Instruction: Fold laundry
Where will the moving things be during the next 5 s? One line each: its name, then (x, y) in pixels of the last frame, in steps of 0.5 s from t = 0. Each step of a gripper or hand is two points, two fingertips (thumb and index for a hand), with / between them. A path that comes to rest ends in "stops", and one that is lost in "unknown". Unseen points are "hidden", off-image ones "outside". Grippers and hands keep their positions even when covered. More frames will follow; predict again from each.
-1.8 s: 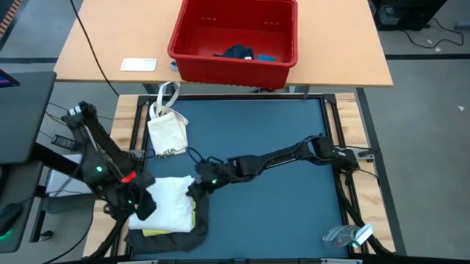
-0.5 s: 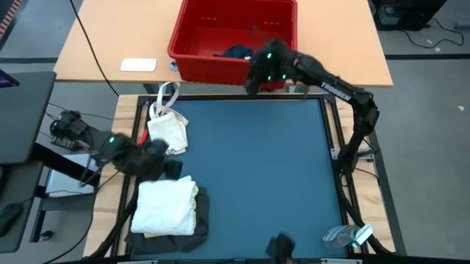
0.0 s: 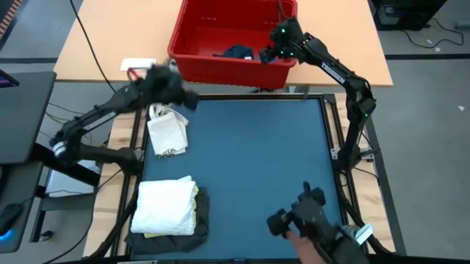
red plastic bin: (234, 37) (237, 37) (241, 41) (246, 46) (250, 50) (253, 55) (252, 65) stops
navy cloth with white tag: (236, 55) (238, 54) (241, 58) (245, 63) (247, 67) (246, 73) (247, 87) (247, 91) (247, 91) (249, 92) (256, 99)
bright blue cloth: (266, 60) hidden hidden hidden (278, 79) (281, 88) (282, 95) stops
hand on the left: outside (176, 227)/(163, 218) (179, 235)/(166, 225) (181, 245)/(169, 235) (183, 252)/(171, 241) (183, 247)/(169, 236) outside outside outside outside outside
hand on the right: (287, 232)/(303, 224) (290, 237)/(306, 229) outside outside outside outside outside (282, 254)/(295, 248) (280, 242)/(294, 236) (284, 244)/(297, 239) outside
robot's left gripper: (197, 97)/(203, 99) (195, 46)/(201, 49) (202, 56)/(206, 57) (225, 86)/(228, 88) (199, 50)/(205, 52) (203, 67)/(208, 69) (214, 100)/(219, 104) (215, 100)/(220, 103) (207, 84)/(212, 87) (206, 77)/(210, 81) (218, 95)/(222, 99)
robot's right gripper: (264, 51)/(273, 48) (266, 60)/(274, 58) (274, 71)/(282, 67) (290, 77)/(296, 73) (261, 74)/(266, 70) (260, 100)/(264, 96) (267, 109)/(270, 104) (256, 75)/(261, 72) (259, 91)/(264, 88) (258, 77)/(258, 76) (265, 93)/(266, 92)

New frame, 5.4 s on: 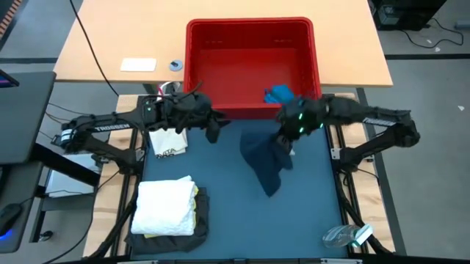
navy cloth with white tag: (266, 160) (258, 174) (257, 183) (262, 171) (268, 176) (272, 192) (270, 195) (270, 195) (270, 194) (268, 192) (266, 188)
robot's left gripper: (227, 114)/(230, 120) (224, 138)/(225, 146) (217, 149)/(216, 157) (211, 150)/(211, 158) (214, 163)/(216, 168) (245, 151)/(247, 157) (253, 182)/(254, 191) (251, 191)/(252, 199) (251, 197)/(251, 198) (251, 184)/(250, 185) (257, 162)/(257, 163)
robot's right gripper: (271, 140)/(271, 139) (263, 164)/(264, 163) (266, 175)/(268, 174) (268, 159)/(271, 158) (278, 194)/(280, 191) (277, 186)/(278, 175) (289, 195)/(290, 185) (293, 211)/(294, 204) (292, 219)/(293, 211) (296, 203)/(296, 203) (279, 172)/(279, 172)

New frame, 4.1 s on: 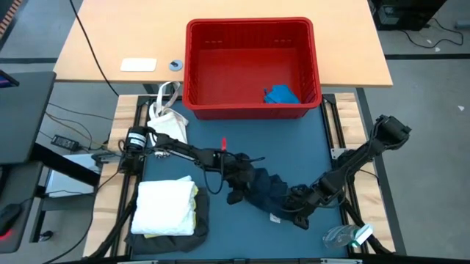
navy cloth with white tag: (270, 194) (268, 191) (266, 187) (264, 184) (264, 179) (261, 183) (261, 182) (262, 171) (258, 156) (248, 135) (245, 172)
robot's left gripper: (251, 197)/(250, 197) (251, 177)/(251, 178) (259, 161)/(259, 161) (263, 164)/(263, 165) (264, 167)/(263, 168) (263, 172)/(262, 173) (264, 166)/(263, 168) (239, 142)/(238, 154) (253, 137)/(254, 157) (255, 116)/(255, 117) (241, 170)/(241, 171)
robot's right gripper: (292, 218)/(293, 212) (296, 193)/(296, 193) (277, 169)/(277, 169) (268, 171)/(267, 169) (265, 168)/(263, 155) (261, 170)/(258, 154) (261, 166)/(260, 164) (267, 143)/(267, 141) (265, 139)/(265, 137) (267, 115)/(267, 113) (260, 174)/(260, 173)

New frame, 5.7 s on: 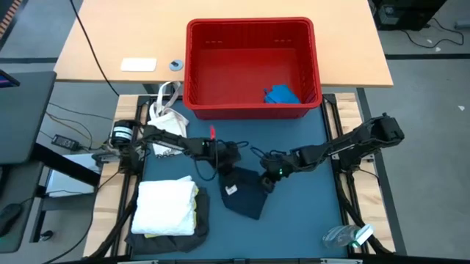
navy cloth with white tag: (244, 192) (243, 191) (243, 190) (241, 188) (237, 182) (218, 174) (187, 172) (168, 178) (168, 192) (167, 204) (166, 203)
robot's left gripper: (236, 180)/(237, 181) (223, 167)/(228, 173) (220, 173)/(230, 179) (234, 180)/(239, 186) (235, 182)/(235, 183) (215, 164)/(215, 164) (175, 173)/(175, 173) (159, 175)/(159, 175) (155, 210)/(155, 210) (157, 204)/(160, 207) (144, 205)/(147, 210)
robot's right gripper: (258, 183)/(260, 179) (259, 179)/(266, 176) (262, 192)/(270, 191) (254, 197)/(262, 198) (243, 188)/(245, 188) (229, 172)/(230, 172) (196, 175)/(196, 174) (176, 188)/(176, 187) (182, 210)/(182, 209) (185, 208)/(186, 205) (195, 196)/(197, 190)

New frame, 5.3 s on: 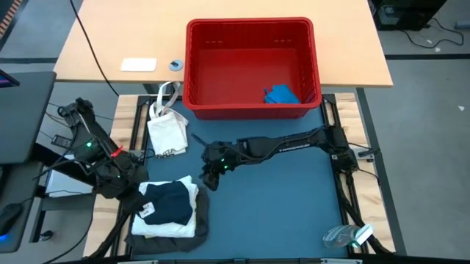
bright blue cloth: (282, 96) (282, 96) (282, 96) (282, 96) (282, 96) (279, 83) (277, 71) (289, 104) (293, 168) (270, 169) (266, 198)
robot's left gripper: (140, 206)/(143, 211) (144, 178)/(147, 182) (189, 138)/(194, 141) (221, 87)/(225, 89) (228, 93)/(231, 94) (226, 86)/(229, 87) (236, 68)/(237, 72) (258, 96)/(258, 101) (260, 135)/(263, 141) (250, 146)/(253, 152) (238, 156)/(241, 162)
robot's right gripper: (199, 177)/(202, 169) (219, 146)/(222, 138) (240, 95)/(246, 89) (265, 81)/(271, 77) (274, 92)/(280, 87) (275, 98)/(278, 95) (274, 60)/(274, 60) (290, 98)/(290, 97) (286, 159)/(286, 159) (271, 161)/(271, 160) (264, 206)/(264, 204)

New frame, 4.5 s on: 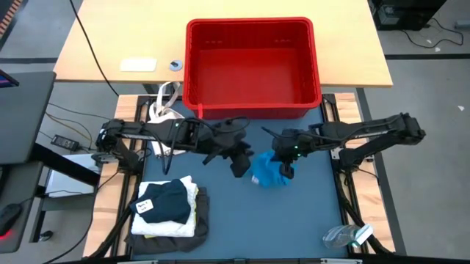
bright blue cloth: (270, 169) (266, 198) (264, 214) (263, 214) (263, 214) (263, 214) (262, 215) (262, 216) (257, 212) (263, 160) (269, 201)
robot's left gripper: (250, 146)/(253, 152) (238, 156)/(241, 162) (229, 168)/(233, 172) (237, 176)/(240, 181) (240, 180)/(243, 187) (244, 182)/(246, 188) (243, 184)/(244, 188) (244, 185)/(244, 186) (245, 178)/(246, 180) (241, 143)/(241, 156) (243, 149)/(242, 165)
robot's right gripper: (271, 161)/(271, 160) (264, 206)/(264, 204) (259, 194)/(262, 189) (268, 186)/(274, 182) (261, 183)/(266, 180) (258, 177)/(260, 176) (256, 177)/(257, 176) (258, 182)/(263, 179) (257, 183)/(258, 183) (271, 169)/(271, 168) (282, 184)/(282, 183)

